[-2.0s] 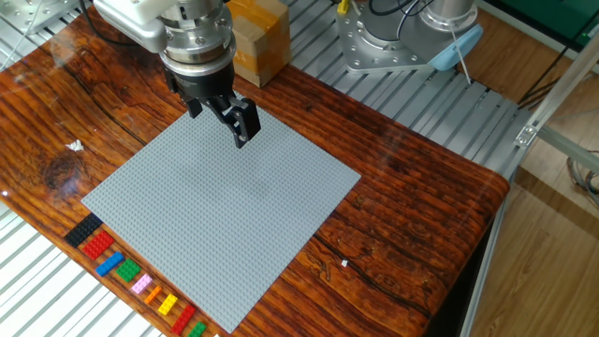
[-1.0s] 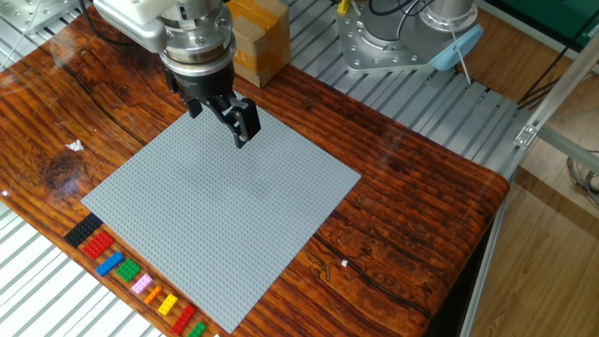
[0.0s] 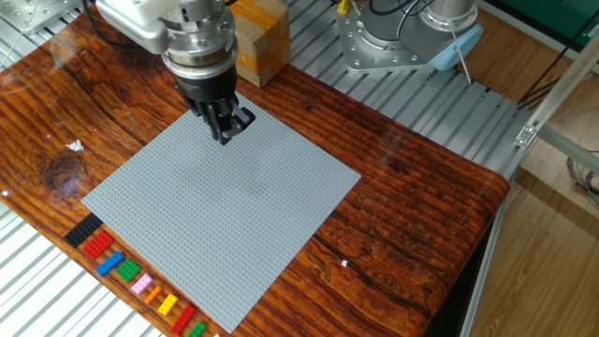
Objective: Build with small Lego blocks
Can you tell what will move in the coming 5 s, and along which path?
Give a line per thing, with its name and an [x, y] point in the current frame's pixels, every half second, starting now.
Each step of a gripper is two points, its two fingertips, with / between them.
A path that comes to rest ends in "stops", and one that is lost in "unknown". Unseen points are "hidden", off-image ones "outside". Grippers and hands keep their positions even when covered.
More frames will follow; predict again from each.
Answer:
gripper: [224, 134]/[223, 134] [224, 135]/[224, 135] [222, 135]/[222, 135] [217, 135]/[217, 135] [216, 141]/[215, 141] [217, 144]/[217, 144] [222, 145]/[221, 145] [226, 140]/[225, 140] [225, 135]/[225, 135] [213, 144]/[212, 144] [182, 156]/[182, 156]

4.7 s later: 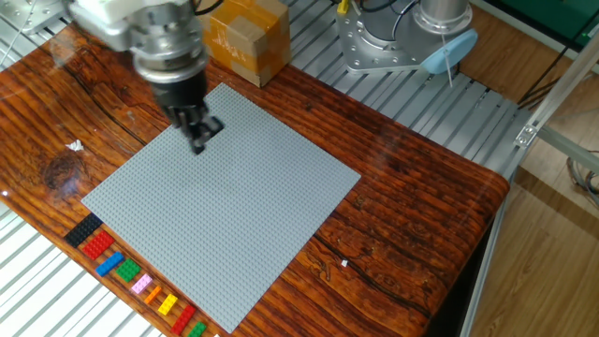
gripper: [200, 148]/[199, 147] [179, 160]/[178, 160] [174, 168]/[174, 168] [173, 173]/[173, 173] [152, 177]/[152, 177] [137, 181]/[136, 181] [137, 181]/[137, 181] [135, 184]/[134, 183] [113, 189]/[112, 189] [100, 197]/[100, 197] [99, 195]/[99, 194]

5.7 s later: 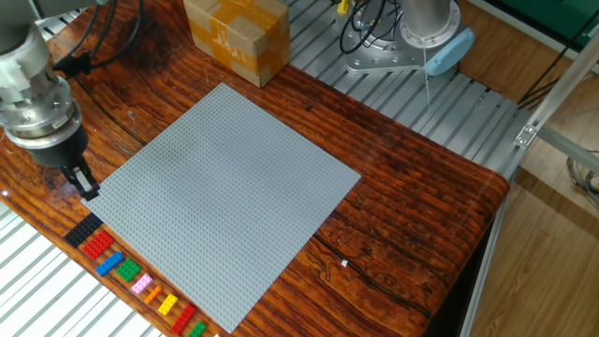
gripper: [92, 194]/[91, 193] [68, 194]/[67, 194] [55, 200]/[55, 200] [57, 202]/[56, 202] [63, 208]/[62, 207] [64, 215]/[64, 215] [66, 219]/[66, 219] [67, 215]/[67, 214] [73, 204]/[73, 204] [85, 215]/[78, 209] [84, 223]/[72, 215]

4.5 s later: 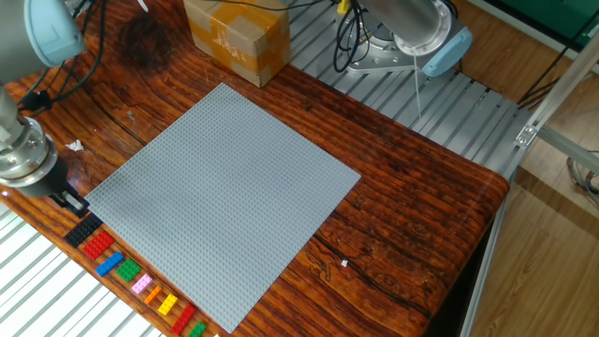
gripper: [84, 213]/[78, 208] [85, 222]/[73, 214] [84, 226]/[69, 216] [83, 232]/[68, 220] [82, 239]/[68, 225] [81, 242]/[67, 228] [84, 240]/[69, 226] [85, 239]/[71, 226] [85, 239]/[71, 227] [82, 238]/[72, 228] [77, 233]/[74, 230]

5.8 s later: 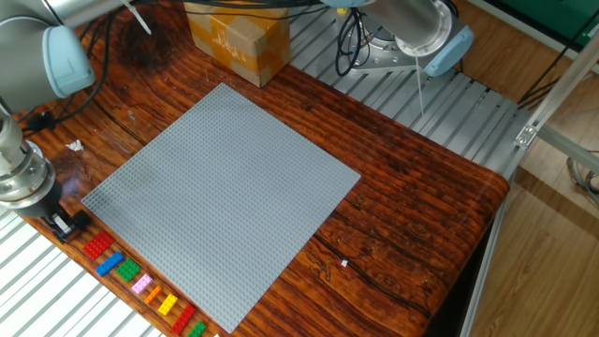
black Lego plate: [72, 227] [80, 218] [90, 207] [93, 203] [94, 200] [97, 199] [104, 199] [110, 199] [113, 198] stops
gripper: [67, 230]/[67, 230] [74, 219]/[74, 219] [87, 208]/[86, 207] [93, 203]/[92, 202] [93, 202]/[92, 201] [90, 203]/[89, 202] [101, 202]/[101, 201] [107, 201]/[107, 201] [110, 200]/[110, 199] stops

